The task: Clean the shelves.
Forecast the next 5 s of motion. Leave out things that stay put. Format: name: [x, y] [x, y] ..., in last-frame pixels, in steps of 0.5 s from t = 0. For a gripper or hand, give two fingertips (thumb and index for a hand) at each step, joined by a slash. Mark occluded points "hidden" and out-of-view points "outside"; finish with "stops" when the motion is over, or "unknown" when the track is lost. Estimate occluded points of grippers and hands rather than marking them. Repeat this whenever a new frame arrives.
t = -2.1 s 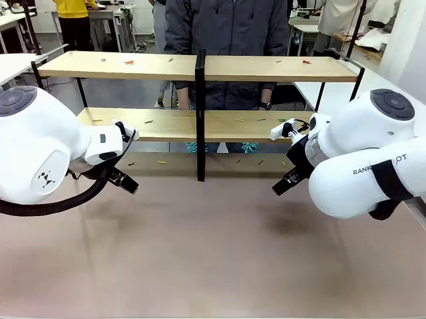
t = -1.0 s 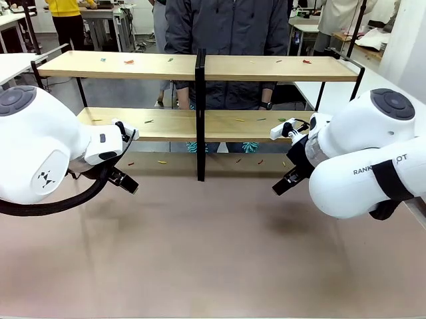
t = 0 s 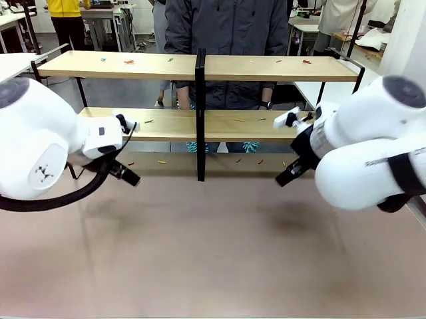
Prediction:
turquoise microfiber duster: [251, 135] [252, 134] [253, 134] [251, 128] [233, 94] [211, 36] [233, 8] [258, 6] [271, 5] [271, 8] [269, 12]
left gripper: [106, 158]/[106, 158] [98, 120]/[97, 121] [89, 83]/[87, 84] [83, 55]/[81, 57] [85, 67]/[83, 69] [78, 64]/[76, 66] [74, 49]/[72, 51] stops
right gripper: [311, 160]/[311, 160] [319, 127]/[319, 128] [326, 95]/[327, 96] [333, 68]/[335, 70] [337, 64]/[339, 66] [335, 65]/[337, 67] [330, 67]/[332, 69] [325, 69]/[327, 71] [312, 65]/[315, 67] [310, 61]/[313, 63] [311, 56]/[313, 59]
hand on the right: [256, 124]/[259, 132] [256, 123]/[260, 131] [257, 123]/[260, 131] [255, 117]/[258, 126] [241, 83]/[243, 96] [232, 34]/[223, 41] [244, 3]/[236, 11] [268, 0]/[261, 7] [276, 10]/[257, 16] [276, 14]/[254, 20] [276, 17]/[254, 21]

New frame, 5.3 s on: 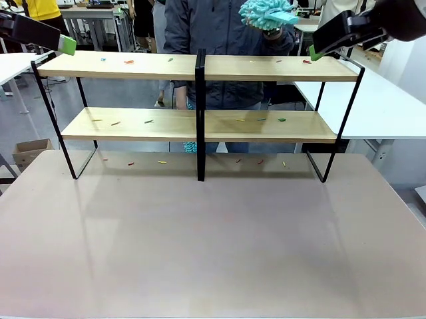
turquoise microfiber duster: [268, 14] [270, 14] [270, 14] [271, 15] [272, 18] [274, 20] [275, 19] [274, 20] [282, 18] hidden hidden
turquoise microfiber duster: [190, 130] [191, 130] [191, 130] [191, 130] [191, 130] [192, 130] [193, 130] [194, 130] [206, 132] [202, 139] hidden
right gripper: [311, 53]/[313, 56] [309, 49]/[323, 61] [312, 37]/[329, 61] [320, 12]/[329, 37] [295, 2]/[303, 35] [278, 2]/[286, 43] [278, 8]/[280, 37] [278, 23]/[279, 29] [288, 19]/[289, 25] outside outside
hand on the left: [188, 122]/[184, 130] [188, 122]/[184, 130] [189, 122]/[185, 130] [189, 122]/[185, 130] [189, 122]/[185, 130] [190, 122]/[186, 130] [190, 122]/[186, 130] [192, 122]/[188, 130] [202, 122]/[198, 130] [197, 138]/[193, 147] [195, 146]/[191, 153]
hand on the right: [276, 19]/[254, 23] [277, 19]/[256, 23] [278, 20]/[257, 24] [279, 21]/[257, 25] [279, 22]/[256, 26] [280, 24]/[254, 27] [281, 24]/[254, 27] [283, 26]/[262, 29] [262, 74]/[258, 83] [270, 127]/[269, 135] [264, 146]/[268, 152]

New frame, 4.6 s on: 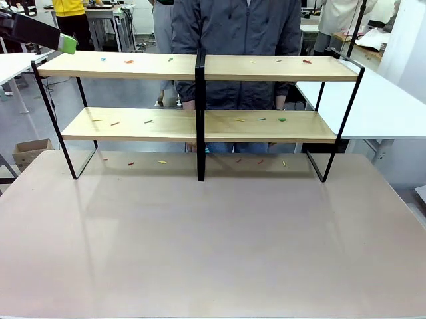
turquoise microfiber duster: hidden hidden hidden hidden [423, 3] [423, 150] [417, 166] [379, 205] [353, 229] [329, 208] [285, 191]
turquoise microfiber duster: [202, 141] hidden hidden [232, 112] [236, 105] [212, 29] [177, 29] [135, 27] [83, 28] [82, 31] [132, 16]
light blue scrap: [103, 60] [103, 60] [103, 60] [103, 60] [103, 60] [103, 60] [103, 60] [103, 60] hidden [80, 64] [80, 64]
light green scrap: [170, 60] [170, 60] [170, 60] [170, 60] [170, 60] [170, 60] [170, 60] hidden hidden hidden [117, 184]
right gripper: outside outside outside outside outside outside outside outside [413, 247]/[415, 238] [363, 224]/[365, 215] [308, 207]/[311, 199]
hand on the left: [196, 142]/[192, 150] [195, 148]/[190, 154] [196, 145]/[191, 152] [220, 108]/[218, 116] [216, 95]/[215, 102] [186, 23]/[182, 37] [161, 12]/[152, 26] [118, 6]/[110, 17] [67, 2]/[59, 11] [65, 4]/[55, 15] [102, 5]/[94, 19]
hand on the right: [272, 138]/[271, 146] [262, 148]/[268, 154] [254, 145]/[257, 152] [237, 106]/[235, 116] [244, 103]/[242, 114] [265, 124]/[268, 132] [252, 124]/[255, 132] stops

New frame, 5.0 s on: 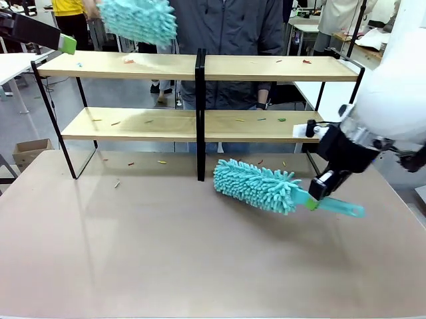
turquoise microfiber duster: [285, 191] [276, 185] [268, 179] [277, 176] [307, 172] [332, 174] [347, 192] [370, 182] [413, 90] hidden hidden
turquoise microfiber duster: [132, 16] [106, 30] [80, 43] [87, 28] [128, 37] [165, 92] hidden hidden hidden hidden [213, 124]
light blue scrap: [80, 64] [77, 89] [75, 114] [73, 130] stops
salmon orange scrap: [129, 62] [112, 130] [95, 198] [91, 221] stops
dark red scrap: [238, 161] hidden hidden hidden hidden hidden hidden [336, 161] stops
red scrap: [260, 161] hidden hidden hidden hidden hidden hidden [333, 166] stops
yellow scrap: [284, 163] [284, 163] [284, 163] [284, 163] hidden hidden hidden [335, 171] stops
right gripper: [308, 207]/[311, 199] [297, 201]/[300, 194] [285, 195]/[289, 188] [290, 194]/[295, 188] [313, 190]/[319, 187] [342, 191]/[348, 188] [381, 210]/[384, 204] [412, 226]/[414, 217] outside outside outside
hand on the left: [102, 5]/[94, 19] [80, 8]/[70, 19] [59, 12]/[46, 20] [78, 8]/[65, 15] [139, 31]/[130, 36] [180, 83]/[173, 90] [186, 115]/[182, 123] [192, 142]/[188, 150] [193, 145]/[188, 153] [193, 137]/[189, 145] [204, 108]/[199, 116]
hand on the right: [253, 125]/[256, 133] [253, 124]/[256, 132] [253, 124]/[256, 132] [258, 124]/[260, 132] [266, 124]/[269, 132] [271, 127]/[273, 135] [271, 133]/[273, 141] [270, 140]/[273, 147] [269, 146]/[273, 152] [270, 136]/[272, 144] [267, 125]/[269, 133]

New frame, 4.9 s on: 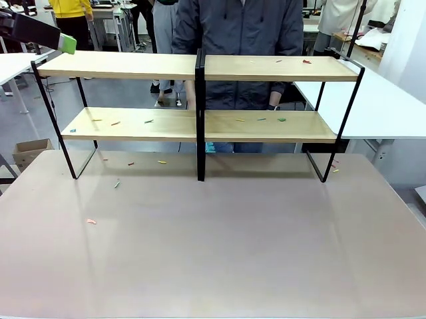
turquoise microfiber duster: hidden hidden [423, 13] hidden hidden hidden hidden hidden hidden hidden [413, 107]
turquoise microfiber duster: [208, 134] [233, 82] [218, 91] [242, 95] [267, 99] [292, 102] [302, 104] [313, 106] [288, 114] [240, 127] [211, 135]
yellow scrap: [240, 120] [240, 120] [240, 120] hidden hidden hidden hidden [323, 174] stops
green scrap: [282, 120] [282, 120] [282, 120] hidden hidden hidden hidden [323, 169] stops
hand on the left: [200, 120]/[196, 128] [217, 59]/[210, 66] [226, 60]/[219, 66] [243, 62]/[236, 68] [259, 64]/[252, 70] [276, 66]/[269, 71] [281, 75]/[274, 79] [287, 84]/[279, 87] [265, 97]/[257, 100] [223, 111]/[217, 118] [198, 129]/[193, 137]
hand on the right: [266, 126]/[268, 134] [271, 125]/[274, 133] [274, 122]/[276, 130] [275, 111]/[277, 119] [276, 100]/[278, 108] [277, 89]/[280, 96] [277, 103]/[280, 110] [277, 116]/[280, 124] [277, 126]/[280, 134] [277, 132]/[279, 140] [274, 140]/[275, 147]

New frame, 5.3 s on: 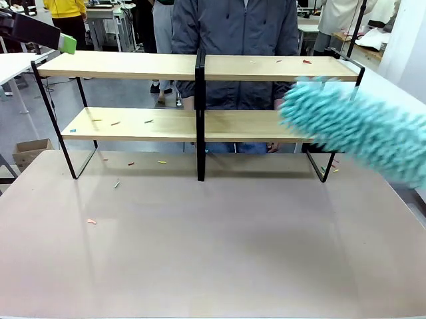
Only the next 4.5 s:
turquoise microfiber duster: [396, 143] [290, 152] [266, 154] [235, 146] [203, 135] [171, 124] [161, 124] [152, 124] [141, 124] [127, 126]
turquoise microfiber duster: hidden hidden hidden hidden hidden hidden hidden [240, 36] [248, 38] hidden
right gripper: outside [344, 177]/[347, 166] [311, 174]/[314, 163] [272, 165]/[275, 155] [231, 154]/[235, 146] [190, 144]/[196, 138] [176, 144]/[182, 138] [162, 143]/[167, 139] [150, 145]/[156, 142] [136, 147]/[142, 142]
hand on the left: [197, 142]/[193, 149] outside [198, 126]/[193, 134] outside outside outside outside [230, 14]/[222, 26] [238, 18]/[232, 28] [261, 21]/[256, 30]
hand on the right: [268, 146]/[270, 152] outside [276, 127]/[279, 135] outside outside outside outside outside outside [284, 122]/[286, 130]

